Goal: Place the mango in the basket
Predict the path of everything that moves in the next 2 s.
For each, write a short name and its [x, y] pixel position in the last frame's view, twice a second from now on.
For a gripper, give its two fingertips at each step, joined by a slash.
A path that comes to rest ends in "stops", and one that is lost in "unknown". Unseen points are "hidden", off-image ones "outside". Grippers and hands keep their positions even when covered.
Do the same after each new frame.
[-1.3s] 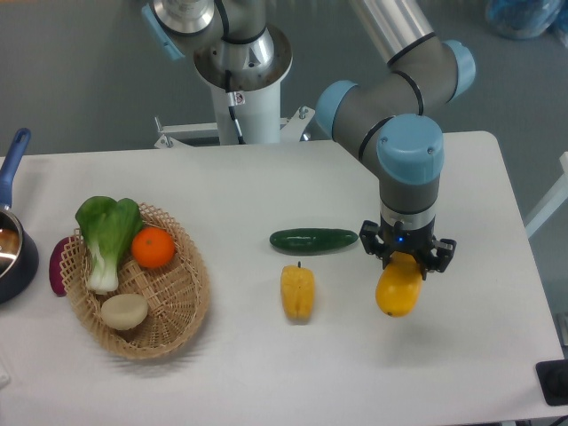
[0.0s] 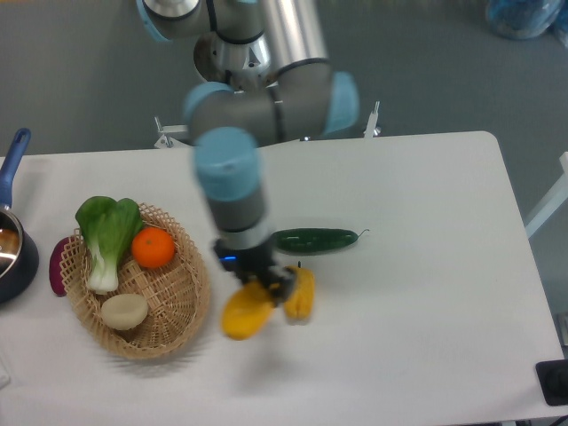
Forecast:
yellow mango: [249, 309] [192, 299] [134, 289] [122, 287] [122, 287]
black robot gripper: [245, 283]/[274, 301] [186, 276]/[214, 296] [127, 269]/[153, 291] [156, 267]/[191, 288] [212, 267]/[258, 285]

